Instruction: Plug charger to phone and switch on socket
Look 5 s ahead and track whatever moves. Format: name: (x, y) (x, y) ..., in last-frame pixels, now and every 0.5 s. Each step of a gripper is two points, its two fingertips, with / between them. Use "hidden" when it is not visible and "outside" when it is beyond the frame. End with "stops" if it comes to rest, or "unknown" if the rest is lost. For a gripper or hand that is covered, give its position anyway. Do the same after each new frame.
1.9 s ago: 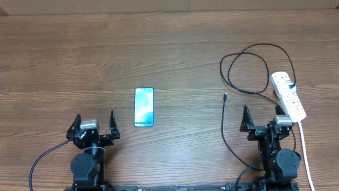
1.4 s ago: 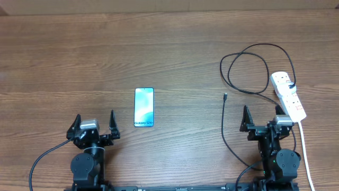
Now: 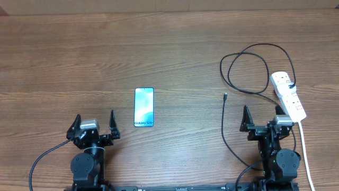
robot's left gripper: (81, 115)/(110, 112) (81, 115)/(110, 112) (81, 115)/(110, 112) (81, 115)/(110, 112) (81, 115)/(110, 112) (81, 115)/(110, 112) (81, 115)/(110, 112) (81, 115)/(110, 112) (90, 113)/(119, 113) (96, 117)/(124, 118) (96, 113)/(124, 112)

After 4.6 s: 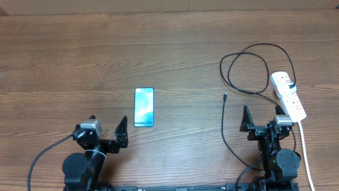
robot's left gripper: (95, 116)/(123, 117) (97, 111)/(124, 110) (112, 107)/(139, 106) (126, 106)/(152, 108) (131, 109)/(155, 109) (133, 107)/(157, 107) (132, 110)/(156, 109) (134, 108)/(157, 106) (137, 109)/(153, 108) stops

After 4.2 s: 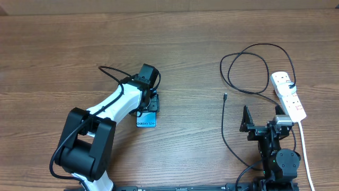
blue-screen smartphone: (147, 108) (147, 108) (147, 109) (148, 110) (149, 105) (149, 100) (150, 95) (148, 93) (145, 94) (149, 94) (154, 95)
robot's left gripper: (137, 109)/(153, 108) (138, 108)/(153, 108) (138, 110)/(153, 110) (139, 111)/(154, 111) (141, 113)/(155, 113) (142, 103)/(158, 103) (141, 96)/(158, 96) (139, 94)/(156, 94) (135, 95)/(153, 94) (139, 96)/(157, 94) (144, 97)/(162, 94)

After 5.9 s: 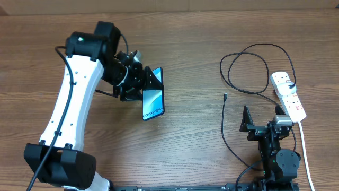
blue-screen smartphone: (153, 94) (154, 89) (154, 81) (153, 79) (149, 82) (145, 85) (141, 87) (140, 85) (141, 83) (152, 79) (160, 76)
robot's left gripper: (146, 97)/(159, 89) (148, 94)/(161, 86) (149, 84)/(160, 74) (148, 84)/(159, 71) (149, 83)/(159, 70) (139, 91)/(152, 80) (133, 91)/(148, 84) (131, 89)/(146, 82) (135, 86)/(149, 79) (147, 81)/(161, 75) (153, 80)/(167, 73)
robot's right gripper: (247, 107)/(276, 107) (247, 107)/(276, 107) (247, 107)/(276, 107) (247, 107)/(276, 107) (247, 107)/(276, 107) (247, 107)/(276, 107) (244, 107)/(273, 106) (218, 127)/(223, 123) (217, 129)/(222, 124) (221, 121)/(228, 119) (213, 121)/(220, 120)

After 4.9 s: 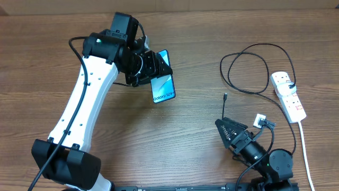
robot's left gripper: (153, 80)/(167, 73) (153, 80)/(167, 73) (153, 78)/(168, 71) (154, 76)/(168, 68) (155, 77)/(169, 68) (159, 78)/(173, 70) (160, 79)/(174, 70) (159, 79)/(174, 71) (159, 79)/(173, 71) (155, 76)/(178, 62) (123, 66)/(140, 50)
robot's right gripper: (217, 120)/(223, 119) (207, 116)/(220, 121) (190, 107)/(205, 110) (169, 101)/(186, 101) (163, 86)/(175, 86) (162, 79)/(171, 79) (162, 79)/(169, 80) (164, 80)/(167, 80) (166, 81)/(167, 81) (165, 81)/(165, 81) (171, 85)/(171, 85)

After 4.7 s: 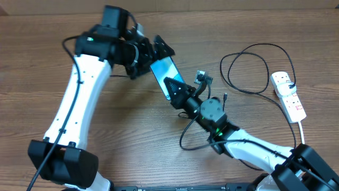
blue-screen smartphone: (166, 74) (163, 84) (161, 95) (159, 105) (160, 103) (161, 100) (162, 93) (162, 89) (160, 92) (155, 95) (156, 95)
robot's left gripper: (150, 68)/(170, 53) (100, 74)/(119, 57) (83, 105)/(106, 88) (98, 122)/(117, 105) (103, 133)/(112, 110) (110, 130)/(112, 104) (118, 117)/(122, 92) (137, 100)/(144, 81) (142, 95)/(148, 80) (145, 95)/(150, 82) (145, 92)/(148, 85)
robot's right gripper: (168, 79)/(168, 79) (164, 99)/(164, 99) (162, 106)/(162, 106) (163, 106)/(163, 106) (164, 107)/(164, 107) (165, 100)/(165, 100) (166, 92)/(166, 92) (167, 92)/(167, 92) (165, 96)/(165, 96) (159, 99)/(159, 99) (158, 97)/(158, 97)

